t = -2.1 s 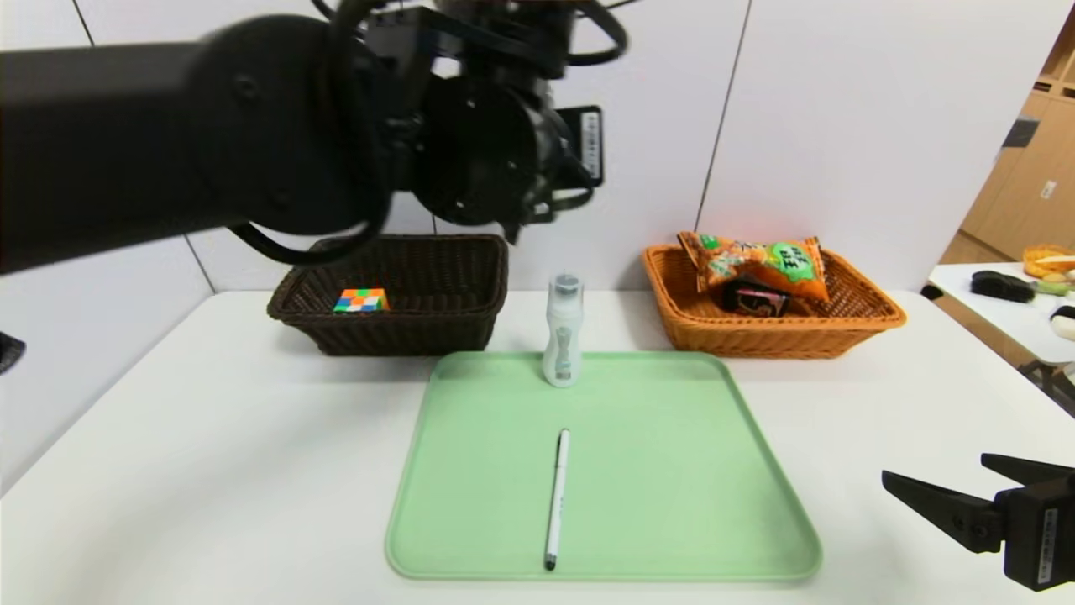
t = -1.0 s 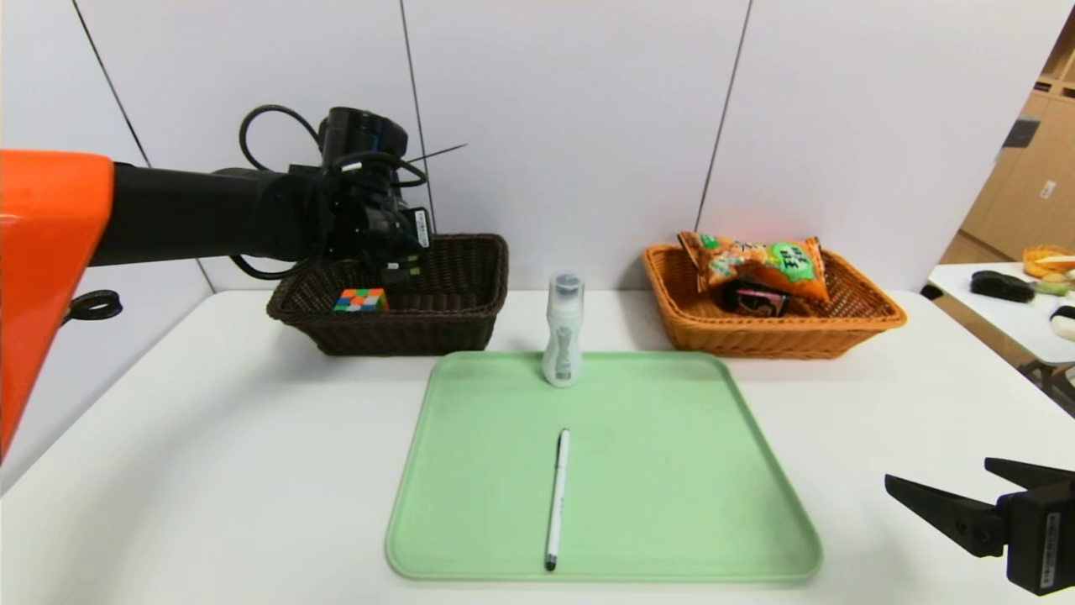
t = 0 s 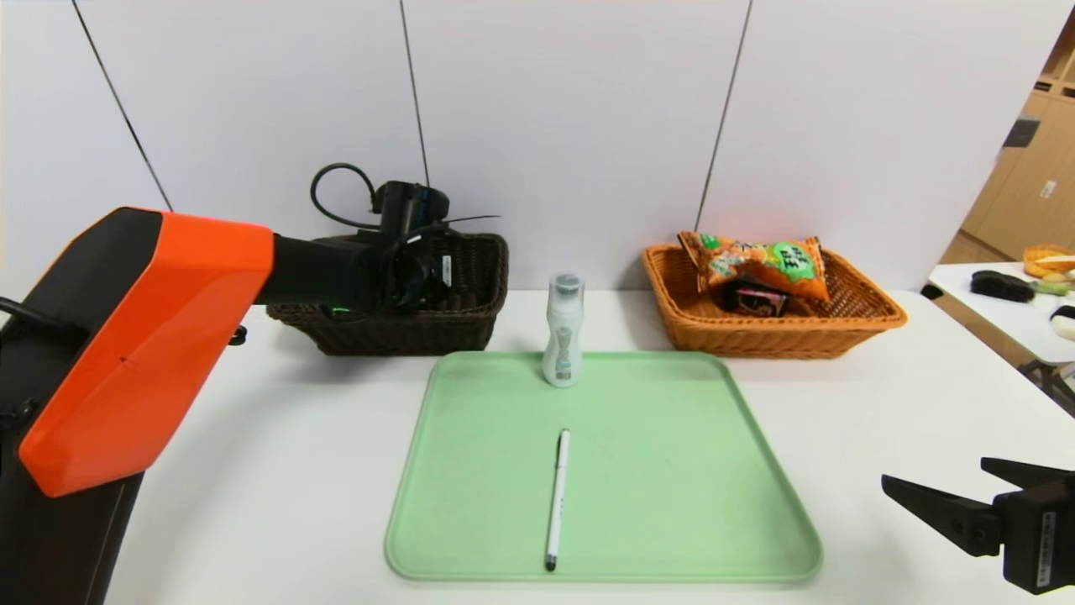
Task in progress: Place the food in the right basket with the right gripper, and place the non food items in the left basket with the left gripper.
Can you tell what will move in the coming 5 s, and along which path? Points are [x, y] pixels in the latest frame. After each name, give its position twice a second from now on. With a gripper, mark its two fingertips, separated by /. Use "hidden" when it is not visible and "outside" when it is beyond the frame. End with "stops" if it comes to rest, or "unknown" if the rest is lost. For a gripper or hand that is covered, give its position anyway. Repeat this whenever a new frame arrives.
robot's left gripper: [409, 270]/[430, 269] [406, 258]/[427, 257] [400, 256]/[422, 254] [390, 267]/[431, 265] [375, 216]/[440, 211] [416, 365]/[518, 361] [457, 450]/[569, 468] [503, 452]/[610, 472] [527, 456]/[622, 478] [507, 451]/[595, 471] [503, 465]/[593, 489]
robot's right gripper: [907, 493]/[1004, 474] [907, 497]/[1005, 478] [910, 502]/[1008, 483] [912, 506]/[1009, 486] [912, 516]/[1008, 496] [911, 510]/[1009, 491] [888, 386]/[991, 377] [906, 388]/[1015, 377] [898, 415]/[1005, 404] [892, 419]/[998, 408] [892, 422]/[998, 411]

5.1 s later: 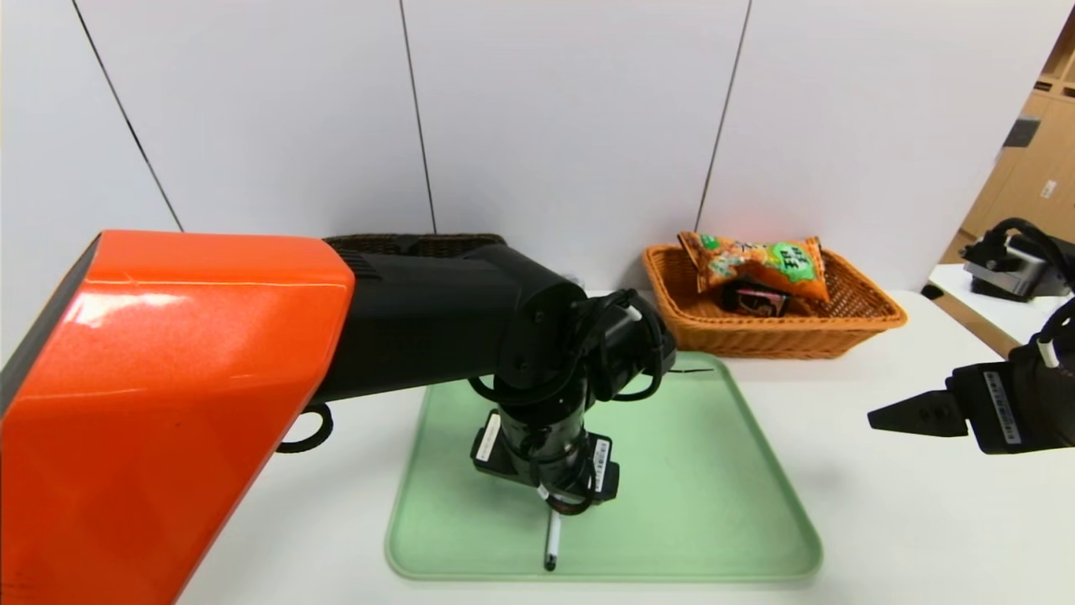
white pen: [558, 499] [558, 499] [558, 499] [557, 499] [554, 497] [591, 466] [566, 314] [420, 185] [340, 226] [338, 258] [357, 272]
robot's left gripper: [502, 467]/[592, 493] [514, 482]/[605, 508] [516, 484]/[607, 511] [531, 491]/[588, 508] [556, 501]/[558, 502] [601, 485]/[603, 485] [602, 254]/[605, 254] [369, 139]/[371, 138] [309, 210]/[311, 210] [337, 246]/[339, 246] [350, 256]/[351, 255]
robot's right gripper: [893, 425]/[998, 414] [895, 428]/[1000, 417] [895, 429]/[1001, 417] [895, 429]/[1000, 417] [884, 421]/[987, 409] [887, 432]/[991, 420] [878, 435]/[980, 422] [879, 439]/[980, 426] [881, 448]/[983, 434] [882, 450]/[984, 436] [881, 458]/[982, 442]

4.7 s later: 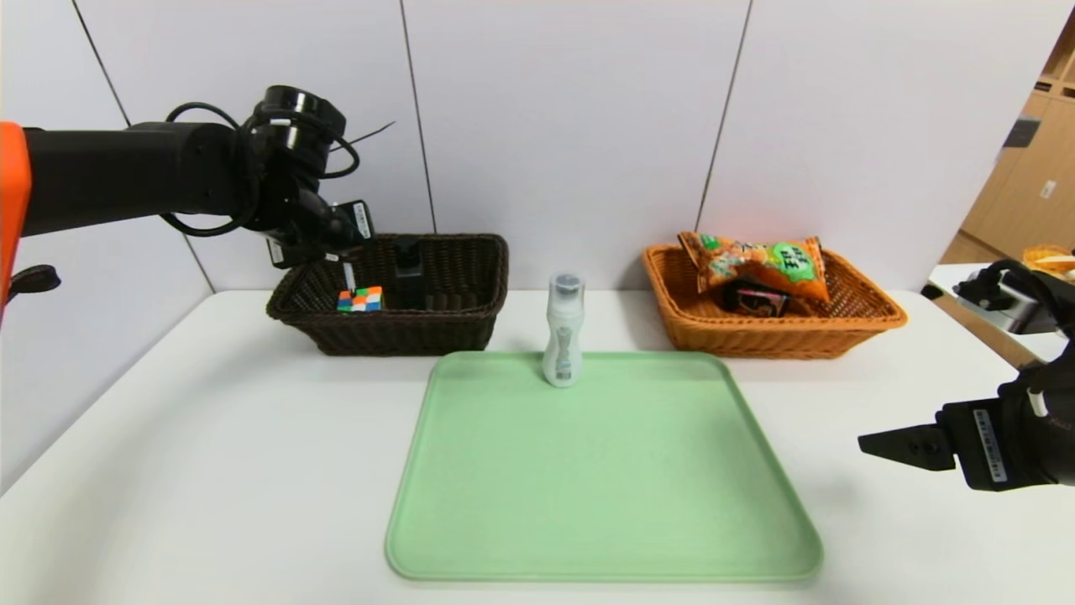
robot's left gripper: [343, 249]/[344, 248] [345, 261]/[360, 257] [321, 246]/[371, 232] [347, 228]/[426, 209] [422, 311]/[521, 310] [501, 375]/[595, 381] [536, 374]/[622, 380] [551, 352]/[632, 359] [542, 345]/[619, 352] [536, 322]/[609, 325] [529, 323]/[598, 324]
robot's right gripper: [882, 450]/[984, 436] [880, 458]/[981, 443] [879, 463]/[980, 447] [874, 463]/[974, 445] [873, 460]/[973, 442] [868, 450]/[967, 434] [860, 452]/[958, 436] [861, 459]/[958, 442] [860, 461]/[956, 444] [857, 463]/[953, 446] [841, 444]/[935, 429]

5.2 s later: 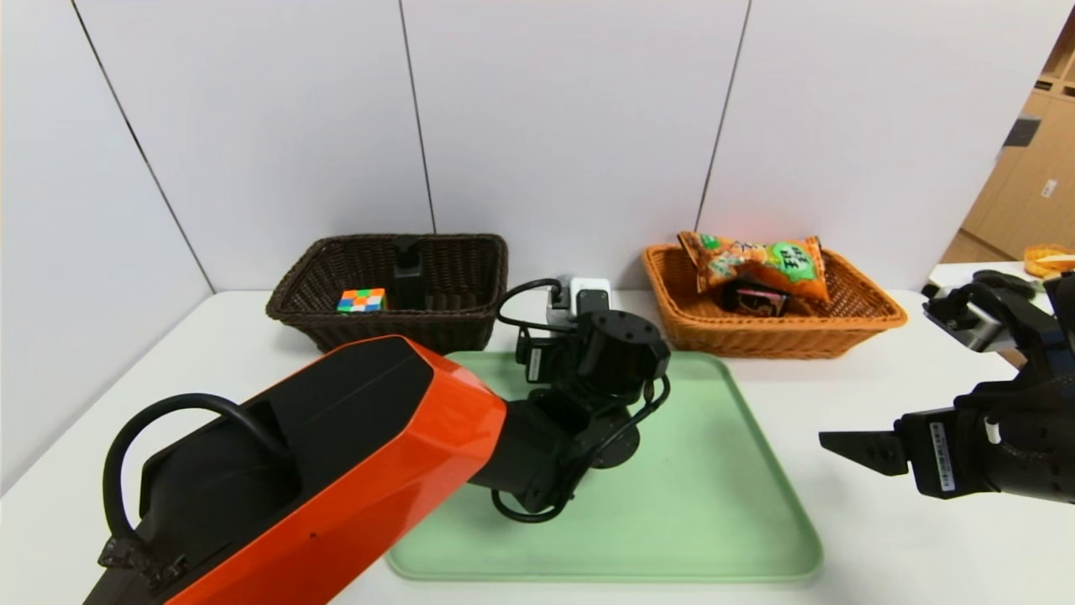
white bottle: [563, 331] [563, 331] [564, 330] [555, 316] [502, 257] [448, 199] [430, 190] [443, 224] [457, 258] [462, 279] [459, 284]
robot's left gripper: [531, 325]/[598, 326] [529, 323]/[595, 324] [549, 322]/[579, 322] [554, 311]/[579, 312] [553, 235]/[585, 237] [450, 132]/[488, 131] [397, 168]/[431, 164] [434, 219]/[462, 216] [449, 239]/[475, 238] [448, 246]/[474, 246] [432, 238]/[485, 238]
robot's right gripper: [841, 445]/[934, 429] [842, 452]/[936, 436] [844, 457]/[938, 441] [845, 465]/[939, 447] [847, 471]/[941, 454] [848, 478]/[942, 461] [851, 485]/[945, 467] stops

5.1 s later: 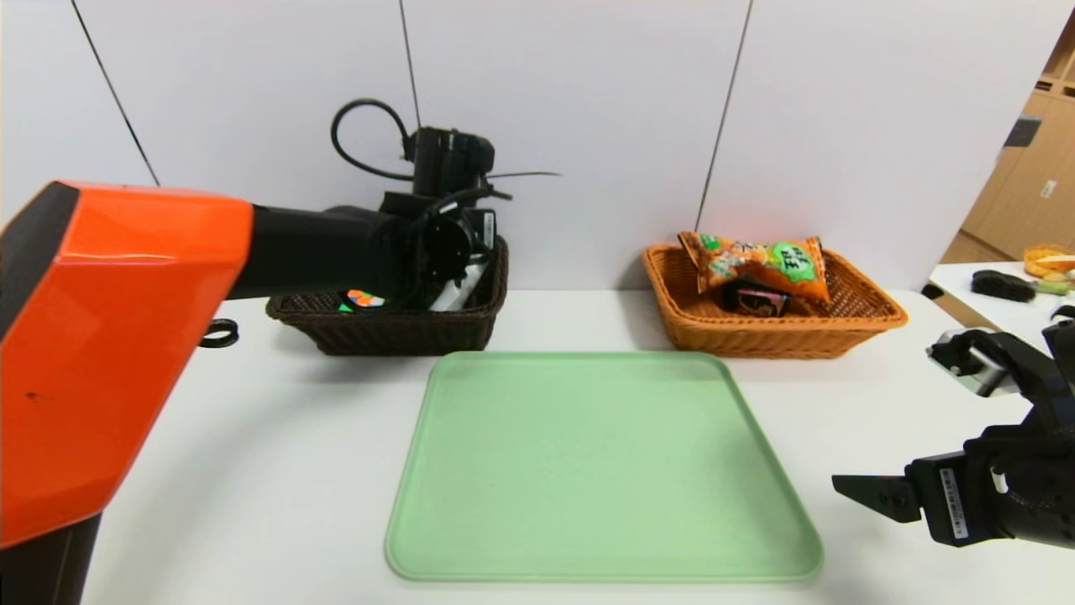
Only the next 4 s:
robot's left gripper: [428, 225]/[483, 225] [370, 141]/[458, 152] [303, 229]/[401, 243] outside/[93, 284] outside outside outside outside outside
robot's right gripper: [854, 490]/[948, 471] [854, 448]/[949, 430] [911, 375]/[1013, 348] [1042, 359]/outside outside outside outside stops

